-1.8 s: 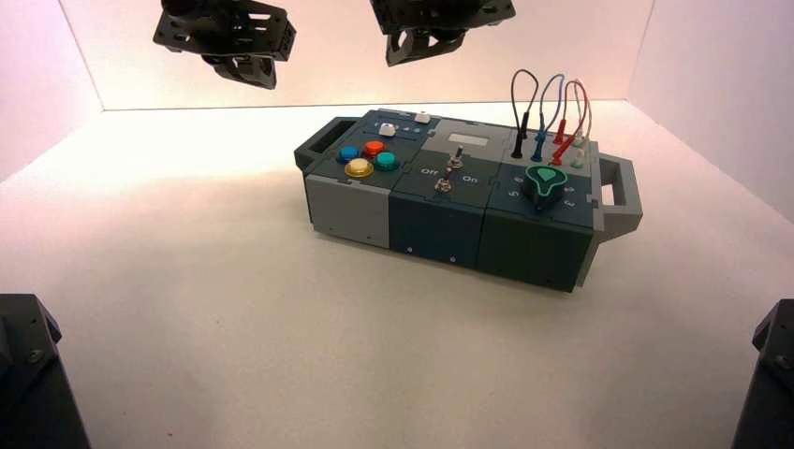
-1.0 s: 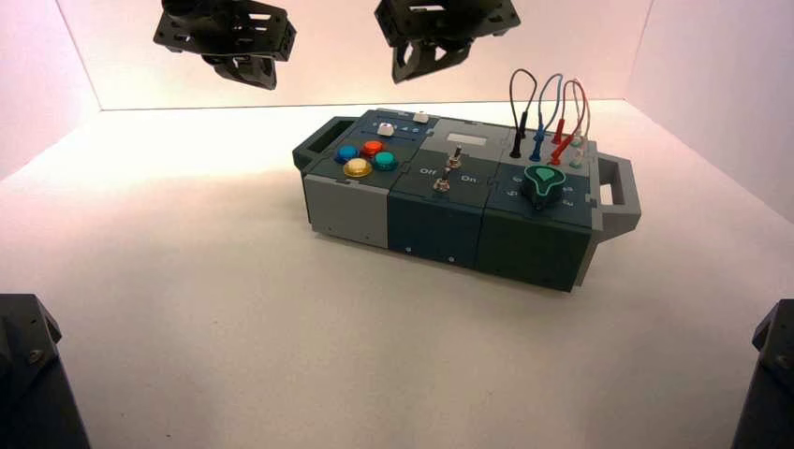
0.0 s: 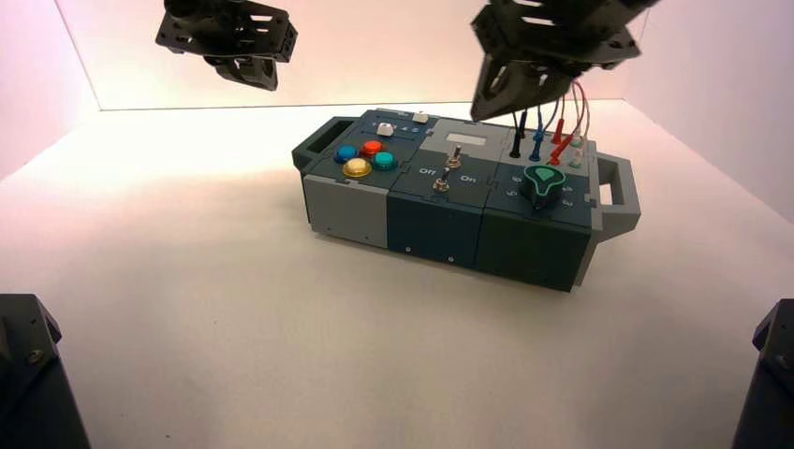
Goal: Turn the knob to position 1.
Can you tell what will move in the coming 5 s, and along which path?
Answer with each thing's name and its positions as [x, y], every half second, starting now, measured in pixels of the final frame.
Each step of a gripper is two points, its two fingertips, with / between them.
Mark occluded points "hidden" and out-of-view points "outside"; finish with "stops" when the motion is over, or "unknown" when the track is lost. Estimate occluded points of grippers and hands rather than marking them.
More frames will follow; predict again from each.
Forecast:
robot's right gripper: [472, 107]/[494, 106] [530, 135]/[530, 135] [569, 152]/[569, 152] [572, 171]/[572, 171] [559, 185]/[560, 185] [535, 174]/[536, 174] [515, 183]/[515, 183] [511, 164]/[511, 164] [508, 157]/[508, 157] [512, 154]/[512, 154] [525, 148]/[525, 148]

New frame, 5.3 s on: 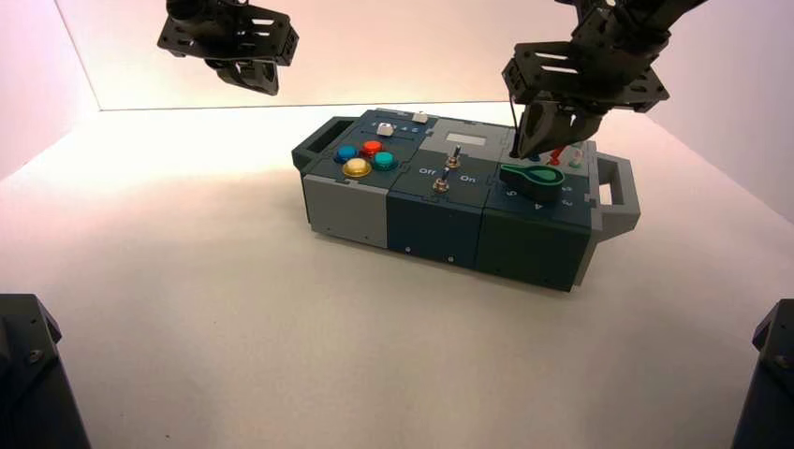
robot's right gripper: [529, 147]/[529, 147] [505, 143]/[505, 143] [512, 162]/[512, 162] [505, 169]/[506, 169] [498, 165]/[498, 165] [507, 159]/[507, 159] [518, 157]/[518, 157] [519, 156]/[519, 156] [520, 158]/[521, 158] [529, 161]/[530, 161] [527, 160]/[527, 160]

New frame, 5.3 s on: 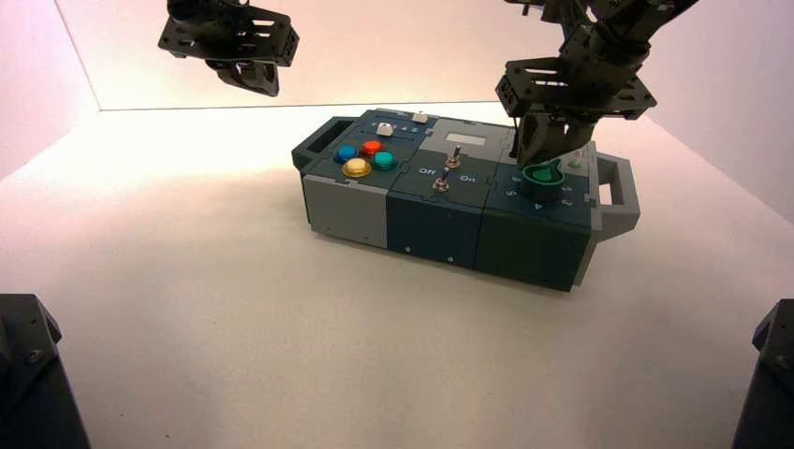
robot's left gripper: [272, 87]/[273, 87] [272, 87]/[273, 87] [272, 87]/[273, 87] [273, 86]/[273, 86] [273, 86]/[273, 86] [273, 87]/[273, 87] [273, 87]/[273, 87] [273, 87]/[273, 87] [270, 75]/[271, 75] stops
robot's right gripper: [526, 160]/[527, 160] [514, 155]/[515, 155] [517, 100]/[518, 100] [573, 99]/[574, 99] [582, 123]/[582, 123] [575, 156]/[575, 156] [567, 157]/[568, 157] [567, 130]/[568, 130] [561, 67]/[562, 67] [600, 39]/[600, 39] [611, 52]/[611, 52]

